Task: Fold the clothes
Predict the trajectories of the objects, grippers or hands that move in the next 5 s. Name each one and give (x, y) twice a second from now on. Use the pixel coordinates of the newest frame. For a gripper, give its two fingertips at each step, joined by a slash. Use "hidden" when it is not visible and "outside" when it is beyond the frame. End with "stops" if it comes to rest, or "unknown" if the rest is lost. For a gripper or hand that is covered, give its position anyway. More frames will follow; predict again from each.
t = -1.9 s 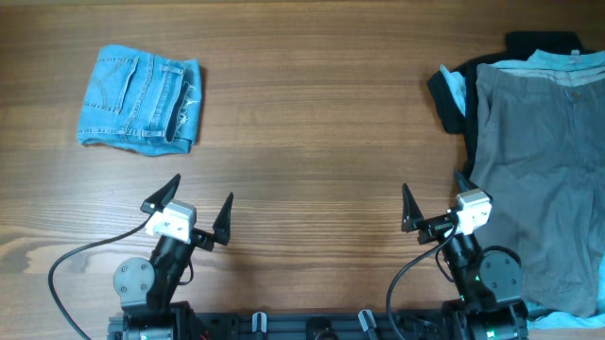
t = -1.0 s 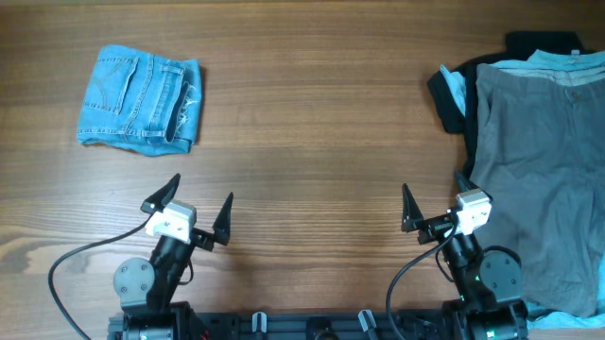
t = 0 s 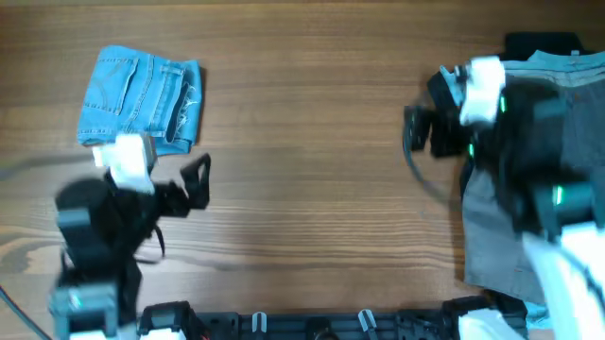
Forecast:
grey shorts: (546, 187) (546, 187) (546, 187) (483, 184) (421, 181) (374, 179) (374, 179) (369, 178) (333, 164) (303, 153) (273, 141)
folded blue denim shorts: (140, 100) (140, 100) (140, 100) (140, 100) (140, 100) (140, 100) (140, 100) (140, 100) (140, 100) (132, 100) (124, 100)
robot's left gripper: (157, 159)/(207, 160) (150, 123)/(200, 116) (151, 123)/(200, 116) (153, 125)/(202, 118) (125, 115)/(183, 112) (140, 105)/(193, 104) (275, 98)/(308, 111) (305, 127)/(320, 137) (255, 113)/(257, 114) (178, 127)/(193, 122) (154, 120)/(182, 111)
robot's right gripper: (407, 111)/(460, 105) (489, 85)/(522, 102) (465, 106)/(491, 116) (501, 105)/(502, 106) (301, 109)/(311, 99) (340, 76)/(385, 67) (398, 82)/(445, 88) (397, 88)/(443, 94) (403, 106)/(451, 115) (389, 114)/(416, 118) (362, 141)/(378, 142)

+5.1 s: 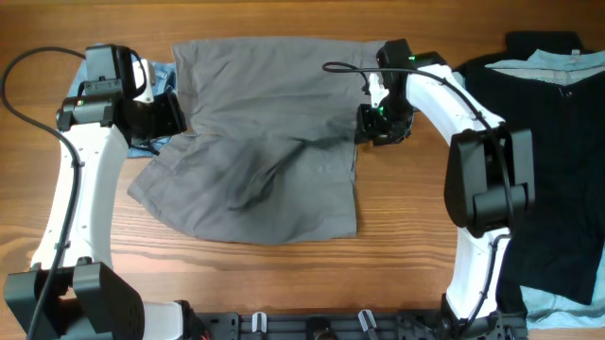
grey shorts: (265, 138) (275, 139) (314, 144) (322, 144) (320, 145) (286, 147) stops
robot's left gripper: (155, 127)/(183, 119) (156, 142)/(186, 132) (154, 142)/(188, 132) (194, 131)/(221, 128) (222, 138)/(222, 138) (187, 141)/(187, 141) (187, 139)/(187, 139) (178, 131)/(178, 131) (179, 144)/(184, 142) (226, 167)/(231, 166) (237, 184)/(245, 183)
robot's right gripper: (355, 142)/(374, 143) (343, 156)/(360, 156) (428, 163)/(428, 163) (434, 151)/(460, 160) (418, 144)/(442, 152) (414, 125)/(439, 132) (405, 151)/(405, 151) (409, 152)/(409, 152) (408, 135)/(423, 140) (400, 96)/(414, 99) (397, 76)/(416, 81)

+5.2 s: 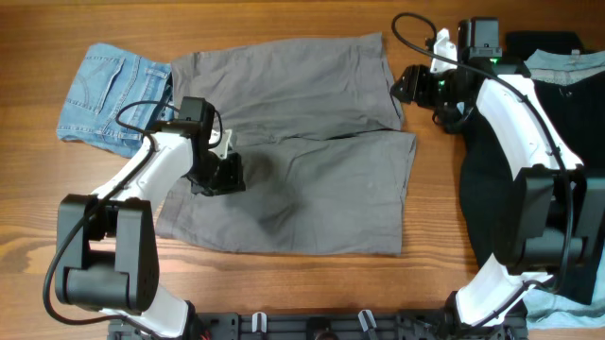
grey shorts: (286, 147) (287, 147) (288, 147) (288, 147) (288, 147) (292, 140) (293, 130) (298, 133) (335, 142) (350, 144) (355, 144)
robot's left gripper: (236, 190)/(244, 189) (169, 191)/(187, 183) (150, 235)/(165, 217) (171, 233)/(172, 232) (173, 233)/(173, 233) (177, 236)/(177, 236) (163, 217)/(163, 217) (149, 212)/(149, 212) (140, 230)/(140, 230) (149, 195)/(149, 195) (270, 185)/(270, 185)
robot's right gripper: (393, 94)/(413, 100) (411, 124)/(444, 132) (402, 194)/(434, 204) (395, 215)/(428, 228) (384, 240)/(407, 254) (397, 250)/(397, 250) (439, 178)/(440, 178) (455, 154)/(456, 154) (485, 155)/(486, 155) (507, 143)/(507, 144) (504, 142)/(505, 142)

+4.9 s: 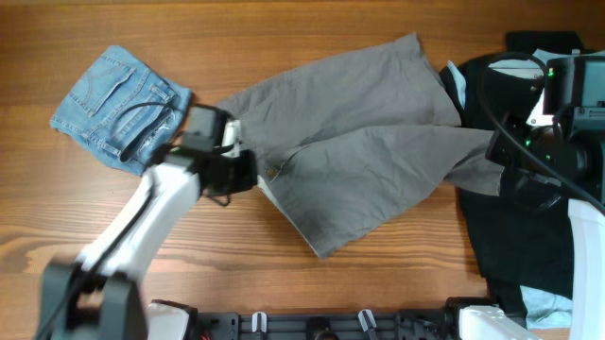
grey shorts: (355, 144) (342, 139) (321, 131) (321, 131) (321, 130) (319, 130) (314, 141) (309, 134) (304, 126) (304, 125) (306, 130)
robot's left gripper: (257, 178)/(257, 178) (262, 171)/(262, 171) (230, 185)/(238, 180) (237, 230)/(253, 219) (257, 230)/(258, 230) (189, 219)/(189, 219) (158, 208)/(158, 208) (164, 133)/(164, 133) (160, 112)/(180, 98) (175, 162)/(199, 148) (196, 180)/(196, 180)
robot's right gripper: (506, 143)/(507, 143) (473, 145)/(473, 146) (460, 145)/(461, 145) (460, 144)/(461, 144) (460, 142)/(461, 142) (468, 147)/(468, 147) (467, 128)/(468, 129) (436, 88)/(436, 88) (402, 64)/(426, 74) (417, 134)/(448, 147) (411, 172)/(413, 173)

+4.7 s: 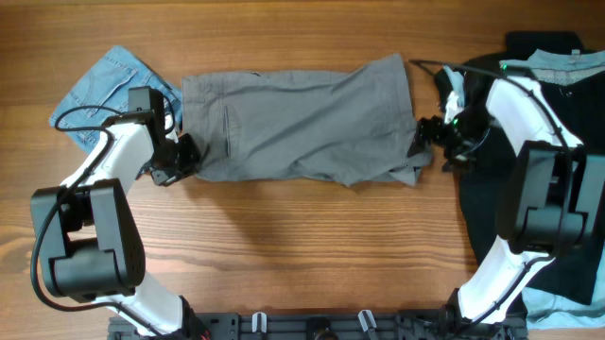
grey shorts: (304, 125) (307, 135) (308, 141) (308, 141) (309, 141) (311, 143) (320, 144) (343, 147) (348, 149) (270, 170) (266, 172)
robot's left gripper: (194, 171)/(195, 170) (191, 186)/(191, 186) (191, 153)/(192, 152) (244, 111)/(244, 111) (212, 114)/(224, 108) (186, 155)/(208, 145) (164, 174)/(201, 153) (207, 163)/(239, 148) (257, 160)/(257, 160) (182, 155)/(182, 155) (246, 127)/(246, 127)
robot's right gripper: (409, 155)/(442, 169) (429, 170)/(436, 174) (431, 128)/(435, 129) (405, 164)/(405, 165) (449, 186)/(449, 186) (426, 138)/(429, 139) (412, 174)/(412, 174) (431, 175)/(432, 176) (431, 175)/(432, 176) (444, 157)/(444, 157) (450, 144)/(450, 145)

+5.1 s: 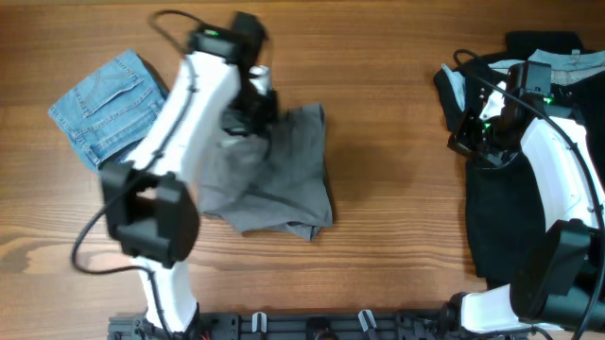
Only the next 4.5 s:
grey shorts: (266, 173) (275, 173) (282, 173) (285, 174) (299, 177) (308, 177) (318, 177) (325, 173) (331, 165) (309, 158)
robot's left gripper: (269, 137)/(270, 137) (297, 167)/(342, 171) (220, 111)/(221, 111) (238, 189)/(238, 189) (242, 200)/(246, 198) (249, 137)/(250, 136) (262, 129)/(262, 129) (243, 130)/(247, 129) (279, 223)/(279, 223) (230, 132)/(232, 130)
robot's right gripper: (450, 144)/(450, 145) (449, 144)/(450, 145) (353, 152)/(354, 152) (339, 211)/(339, 211) (346, 132)/(346, 132) (366, 180)/(366, 180) (343, 143)/(344, 143) (392, 140)/(392, 140) (394, 125)/(397, 125) (355, 151)/(357, 151)

